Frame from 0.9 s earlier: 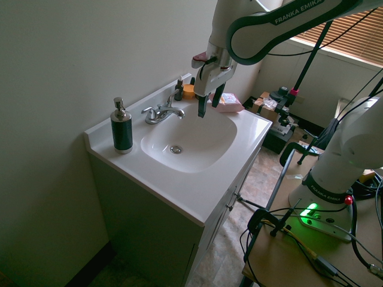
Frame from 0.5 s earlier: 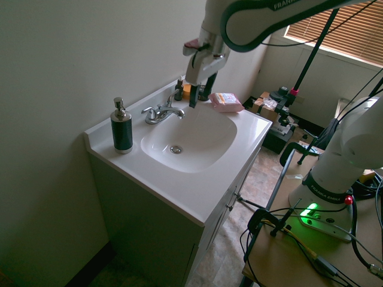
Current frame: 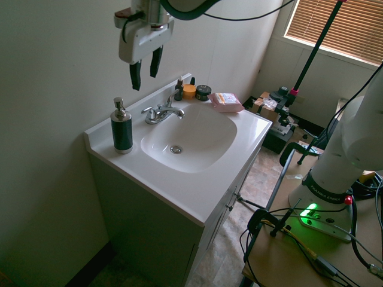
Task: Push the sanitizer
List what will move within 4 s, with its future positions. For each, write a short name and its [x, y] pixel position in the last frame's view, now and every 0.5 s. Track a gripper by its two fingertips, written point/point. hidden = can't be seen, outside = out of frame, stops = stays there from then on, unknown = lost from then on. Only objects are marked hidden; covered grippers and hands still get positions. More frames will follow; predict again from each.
robot gripper: [136, 90]/[153, 77] [109, 80]/[121, 71] [98, 78]/[106, 73] [113, 86]/[116, 86] [124, 100]/[127, 100] [121, 99]/[124, 99] [118, 100]/[120, 99] [118, 105]/[121, 104] [119, 91]/[122, 91]

